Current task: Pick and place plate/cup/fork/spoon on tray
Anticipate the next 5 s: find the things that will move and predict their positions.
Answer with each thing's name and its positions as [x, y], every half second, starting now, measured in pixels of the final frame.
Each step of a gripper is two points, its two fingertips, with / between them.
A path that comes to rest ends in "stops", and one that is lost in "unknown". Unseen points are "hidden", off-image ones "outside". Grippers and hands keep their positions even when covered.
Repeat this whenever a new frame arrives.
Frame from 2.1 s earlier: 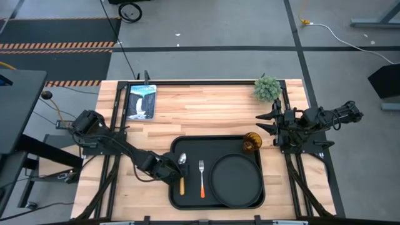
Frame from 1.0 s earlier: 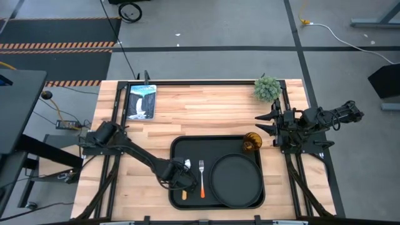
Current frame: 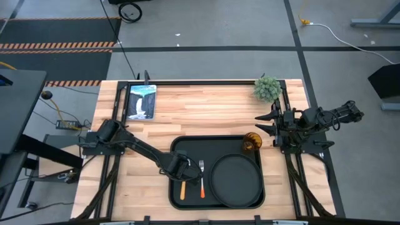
robot's left gripper: [182, 172]/[186, 173] [183, 175]/[187, 176] [183, 173]/[187, 175] [187, 174]/[187, 174] [183, 174]/[183, 174] [181, 173]/[181, 173] [182, 174]/[183, 174] [184, 174]/[187, 175] [182, 176]/[187, 179] [177, 182]/[180, 186] [178, 186]/[180, 189]

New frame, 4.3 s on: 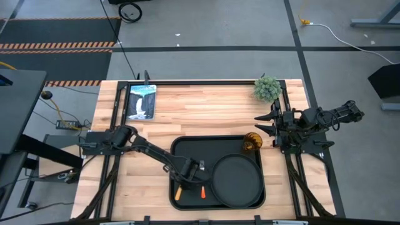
spoon with orange handle: [184, 181] [185, 180] [187, 180] [188, 179] [190, 175] [193, 170] [193, 169] [193, 170] [194, 173] [195, 175] [194, 178]
robot's left gripper: [178, 181]/[182, 185] [177, 185]/[180, 188] [182, 187]/[184, 190] [187, 184]/[189, 185] [191, 176]/[193, 177] [194, 169]/[195, 170] [192, 164]/[194, 166] [191, 168]/[194, 169] [192, 173]/[196, 175] [194, 177]/[196, 178] [192, 180]/[195, 180]

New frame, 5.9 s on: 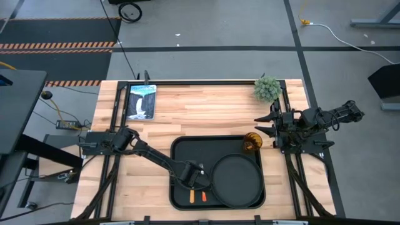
robot's left gripper: [191, 184]/[195, 184] [186, 175]/[194, 179] [219, 151]/[221, 158] [225, 147]/[224, 152] [230, 125]/[228, 128] [230, 131]/[230, 133] [226, 148]/[226, 149] [226, 143]/[227, 145] [215, 145]/[215, 146] [186, 188]/[185, 190] [165, 168]/[165, 169]
robot's right gripper: [255, 127]/[255, 121] [258, 126]/[257, 120] [258, 134]/[257, 127] [257, 135]/[256, 129] [254, 128]/[254, 122] [257, 109]/[258, 106] stops

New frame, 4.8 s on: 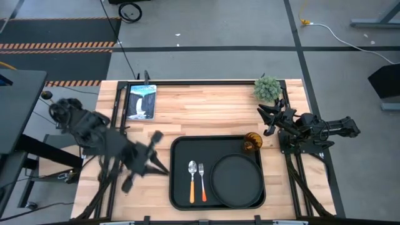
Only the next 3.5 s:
robot's left gripper: [170, 178]/[169, 180] [162, 158]/[161, 160] [150, 159]/[149, 160] [147, 155]/[146, 157] stops

